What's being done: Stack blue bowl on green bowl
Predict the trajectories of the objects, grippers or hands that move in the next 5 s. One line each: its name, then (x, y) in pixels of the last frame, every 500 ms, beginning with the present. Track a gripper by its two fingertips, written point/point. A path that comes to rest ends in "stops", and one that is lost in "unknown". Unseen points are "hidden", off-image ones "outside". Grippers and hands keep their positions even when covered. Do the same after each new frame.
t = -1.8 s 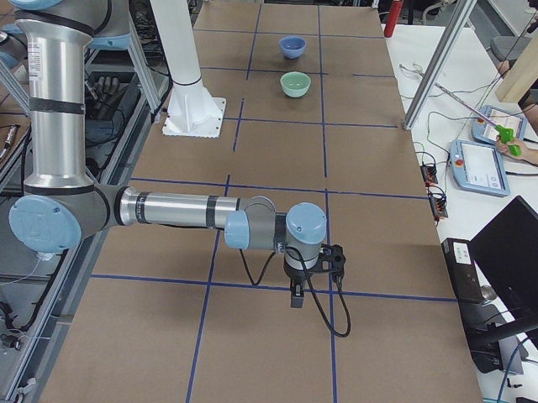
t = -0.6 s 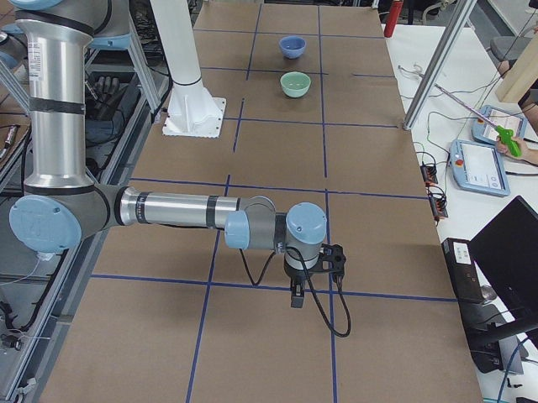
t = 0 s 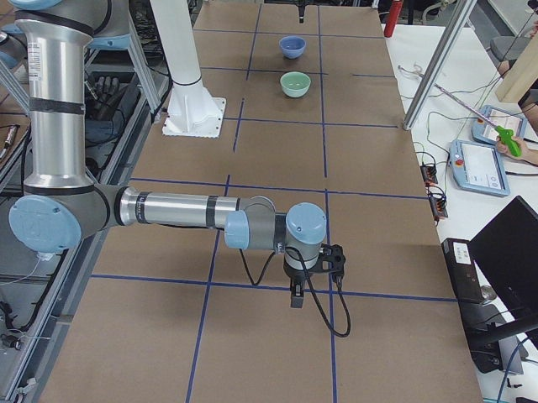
blue bowl: (293, 47) (293, 47) (292, 47) (291, 40) (289, 34) (288, 27) (289, 9) (291, 12) (293, 27) (295, 45) (296, 63)
robot's left gripper: (300, 21)/(299, 27) (294, 37)/(293, 44) (291, 41)/(291, 47) (290, 44)/(289, 47) (287, 41)/(287, 41) (287, 27)/(287, 27) (288, 7)/(288, 7) (290, 8)/(290, 9) (285, 35)/(285, 35) (290, 56)/(290, 56) (291, 66)/(291, 66)

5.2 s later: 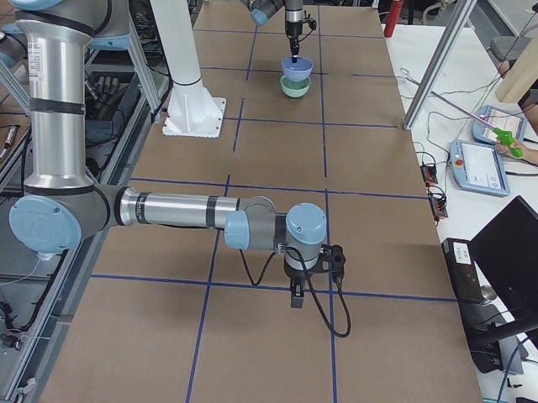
robot's left gripper: (292, 66)/(292, 67) (292, 68)/(292, 68) (291, 65)/(293, 70) (298, 56)/(296, 61) (318, 22)/(313, 30) outside/(314, 1) outside outside/(296, 1) outside/(294, 4) stops

